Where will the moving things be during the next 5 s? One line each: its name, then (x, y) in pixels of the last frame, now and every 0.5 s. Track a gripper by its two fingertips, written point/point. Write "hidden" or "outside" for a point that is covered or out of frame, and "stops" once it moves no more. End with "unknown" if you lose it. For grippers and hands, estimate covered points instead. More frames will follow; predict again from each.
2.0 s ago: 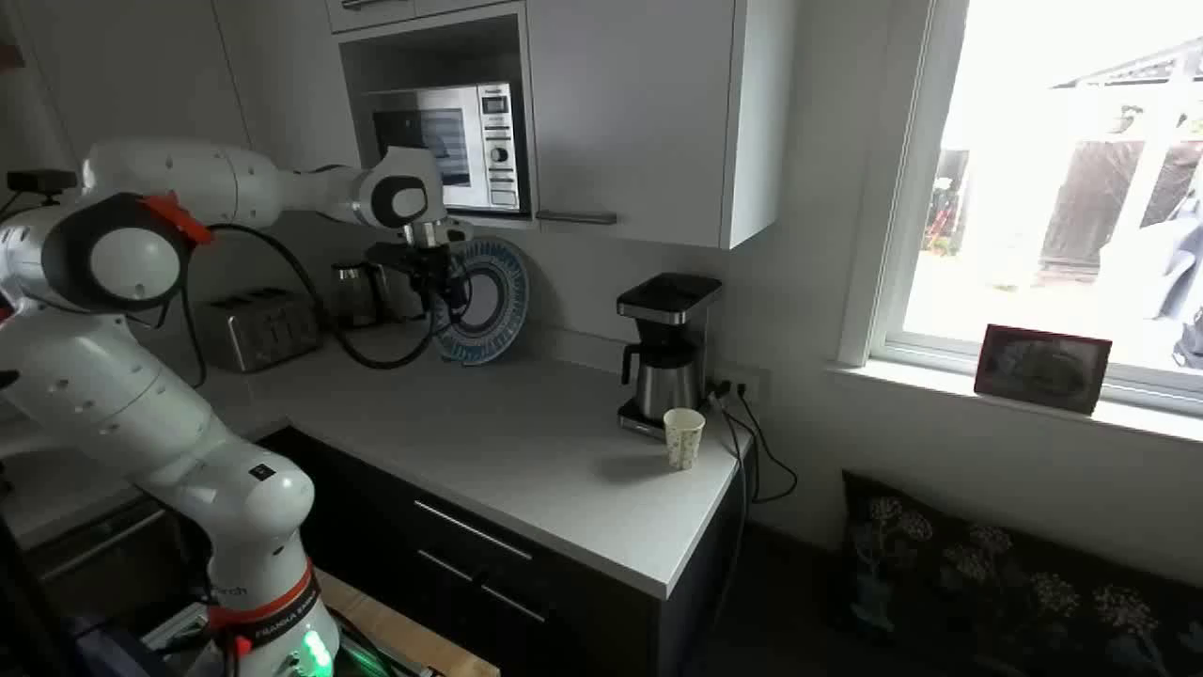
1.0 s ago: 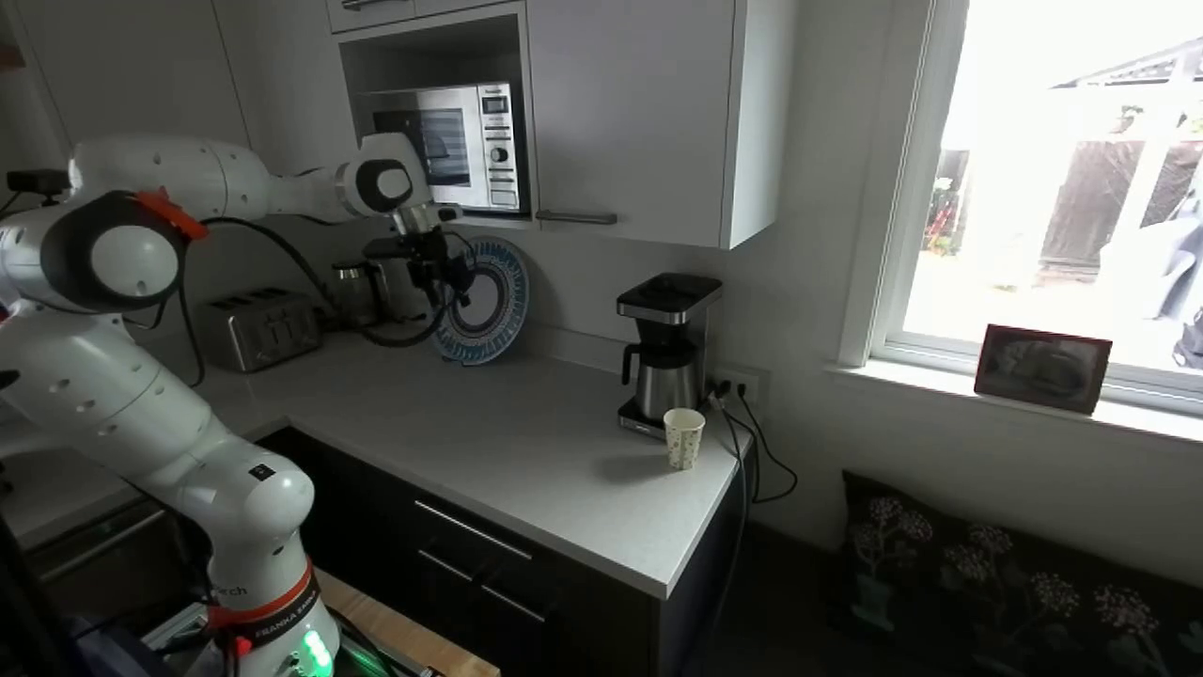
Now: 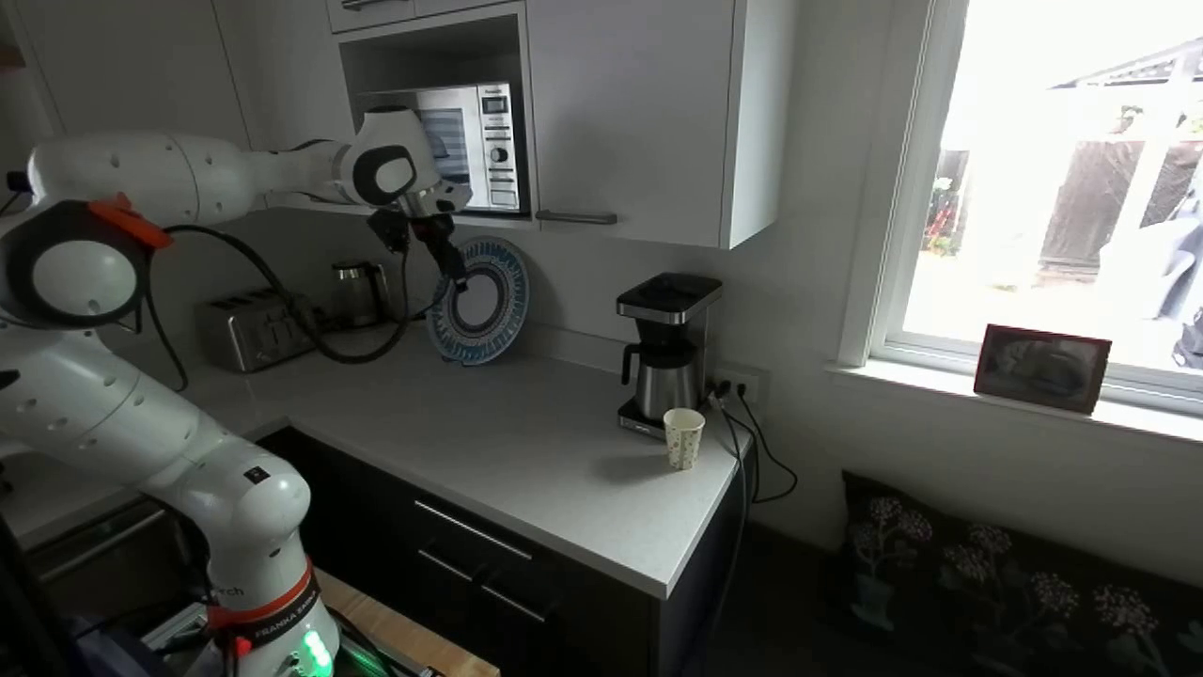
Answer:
gripper: (465, 291)/(449, 276) (471, 295)/(459, 277) (483, 287)/(482, 261) (472, 265)/(483, 233) (472, 264)/(481, 232) (488, 260)/(489, 227) (489, 246)/(491, 215) (493, 218)/(493, 208) (498, 207)/(498, 207) (503, 202)/(503, 202) (505, 201)/(505, 201)

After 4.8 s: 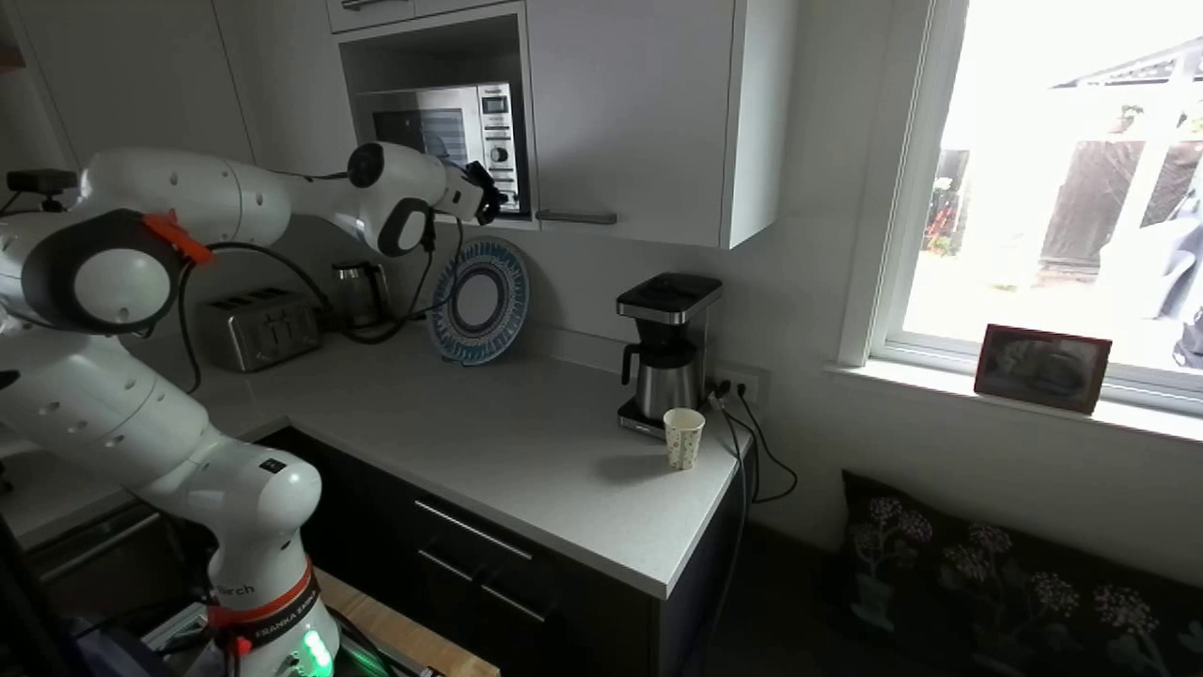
gripper: (505, 201)/(505, 200) (505, 201)/(505, 200) (505, 199)/(505, 199) (506, 198)/(506, 198) (508, 198)/(508, 198) (512, 200)/(512, 200) (513, 200)/(513, 199) (514, 200)/(514, 200) (516, 202)/(512, 198) (499, 191)/(497, 185) (477, 161)/(474, 156)

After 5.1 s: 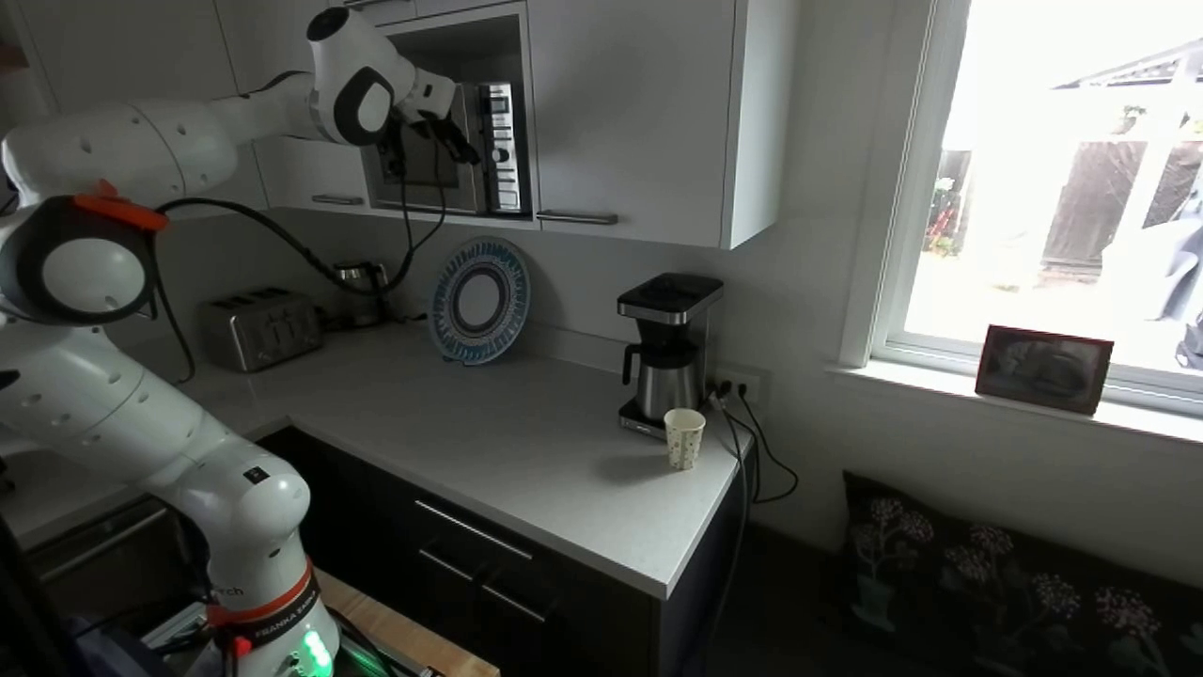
gripper: (479, 163)/(476, 157) (479, 153)/(474, 149) (479, 151)/(472, 149) (477, 153)/(471, 153) (482, 157)/(475, 157) (492, 153)/(485, 154) (490, 154)/(483, 153) (468, 153)/(461, 152) (445, 153)/(437, 152) (442, 139)/(433, 138) (449, 143)/(440, 143)

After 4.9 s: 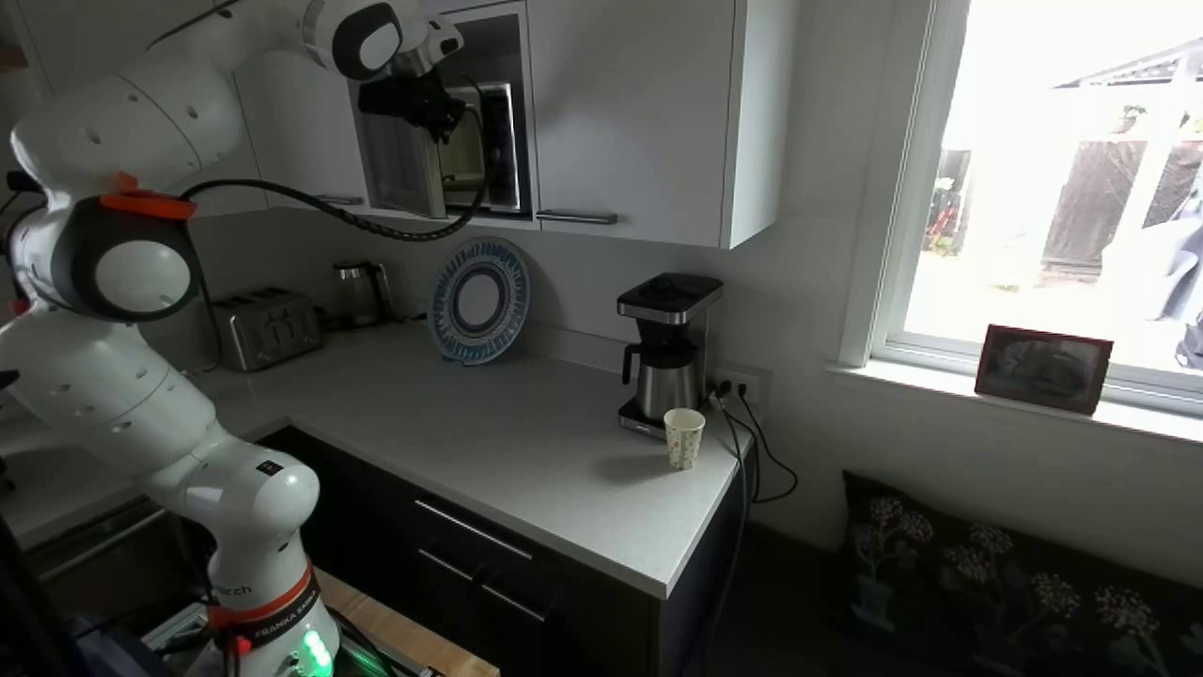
silver microwave door: (398, 150) (398, 150) (398, 150) (398, 150) (398, 150) (397, 150) (387, 150) (376, 151) (366, 152) (354, 152) (342, 152)
gripper: (449, 143)/(440, 142) (450, 145)/(442, 144) (461, 153)/(450, 152) (468, 153)/(433, 151) (454, 153)/(408, 148) (439, 151)/(392, 145) (421, 153)/(374, 145) (389, 155)/(341, 139) (372, 155)/(324, 133) (342, 153)/(294, 127) (330, 147)/(281, 123)

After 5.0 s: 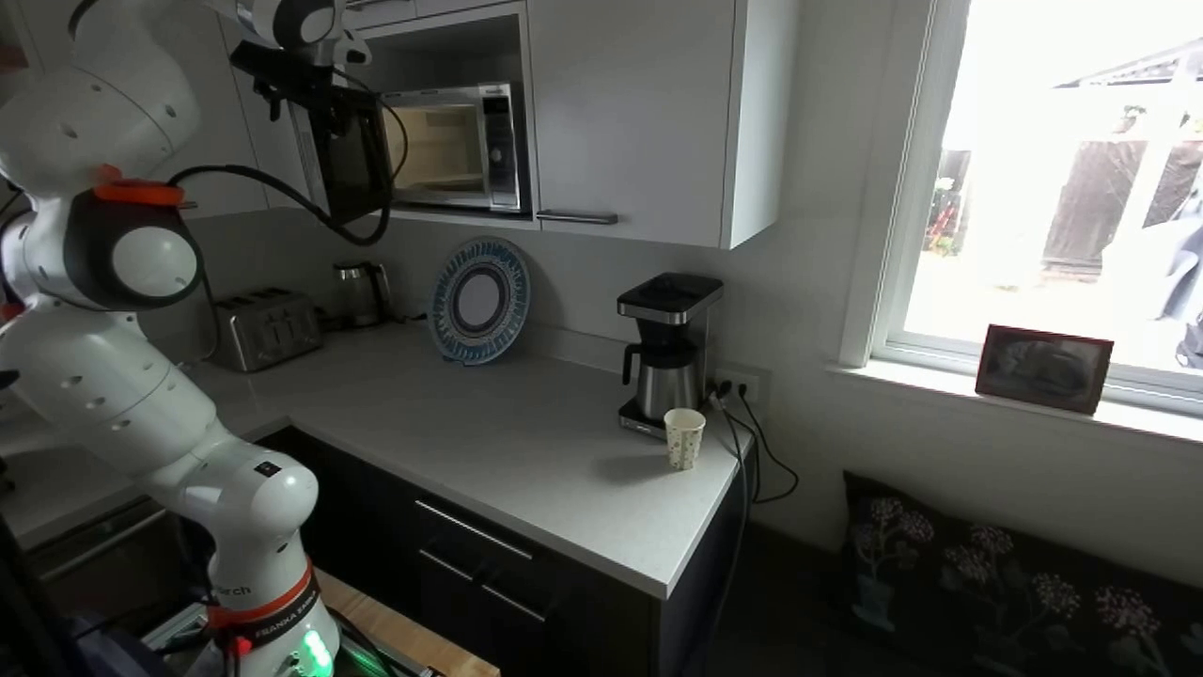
gripper: (330, 147)/(281, 123) (337, 141)/(288, 119) (352, 141)/(304, 120) (398, 141)/(351, 131) (456, 153)/(417, 136) (461, 168)/(426, 145) (462, 174)/(429, 149) (466, 190)/(442, 159) (463, 193)/(443, 161) (464, 192)/(444, 159) (468, 196)/(453, 163)

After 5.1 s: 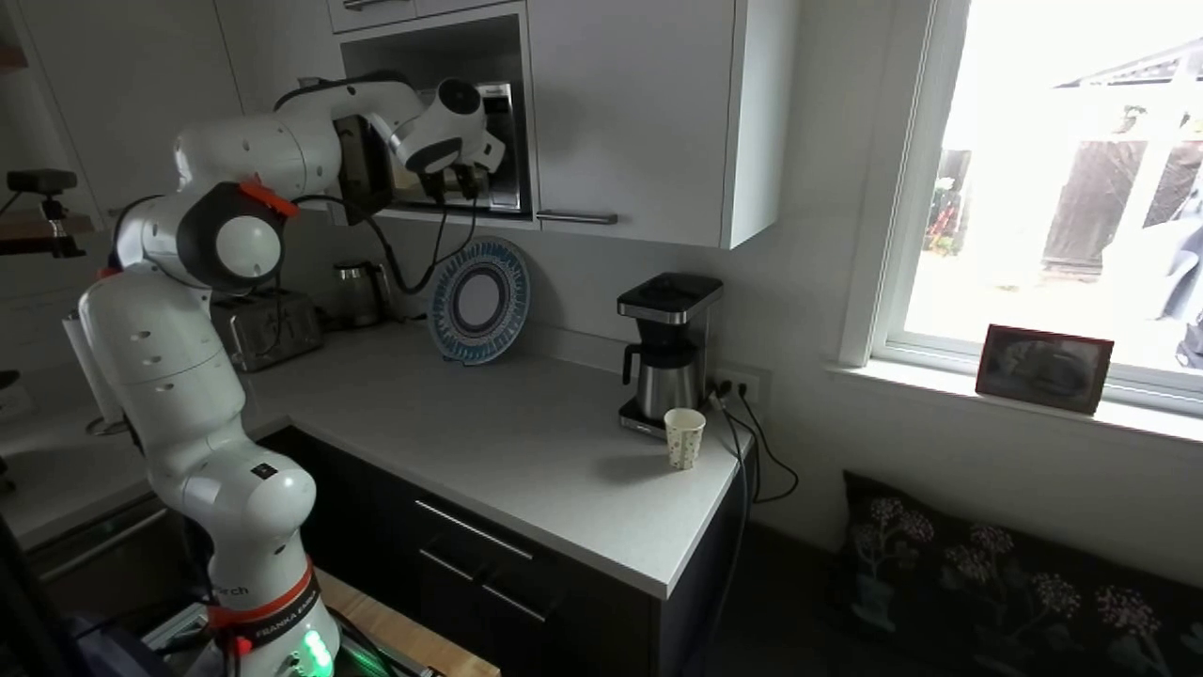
gripper: (468, 195)/(453, 162) (468, 194)/(456, 161) (469, 190)/(461, 169) (468, 184)/(467, 182) (467, 189)/(467, 188) (466, 190)/(464, 186) (473, 187)/(458, 169) (467, 178)/(450, 158) (465, 179)/(450, 161) (465, 189)/(447, 165) (463, 190)/(451, 172)

